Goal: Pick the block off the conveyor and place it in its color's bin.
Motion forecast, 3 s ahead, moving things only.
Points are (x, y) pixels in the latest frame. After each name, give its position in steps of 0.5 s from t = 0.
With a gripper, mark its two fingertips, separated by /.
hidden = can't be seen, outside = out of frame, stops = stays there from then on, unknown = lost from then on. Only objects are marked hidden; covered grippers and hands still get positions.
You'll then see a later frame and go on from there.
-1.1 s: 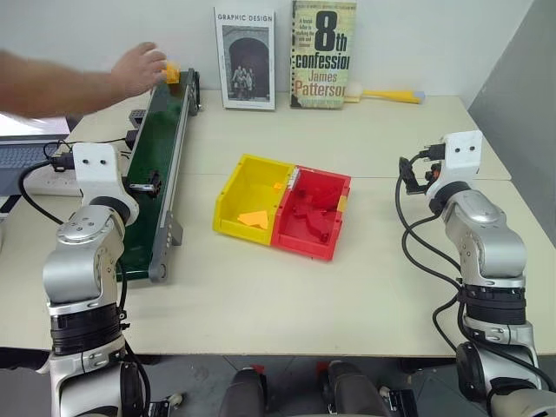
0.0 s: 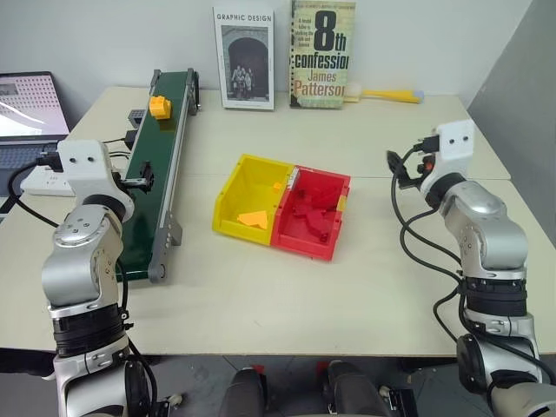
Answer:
yellow toy block: (160, 107) (157, 124) (152, 146) (147, 166) (142, 186) (203, 173) (253, 183)
left gripper: (148, 162)/(100, 163) (156, 164)/(109, 165) (157, 170)/(117, 171) (155, 174)/(124, 176) (154, 177)/(132, 180) (220, 167)/(199, 164) (271, 173)/(247, 161)
right gripper: (388, 152)/(429, 142) (331, 183)/(350, 150) (317, 193)/(330, 155) (317, 193)/(330, 154) (316, 193)/(330, 154) (330, 195)/(346, 155) (338, 198)/(356, 156)

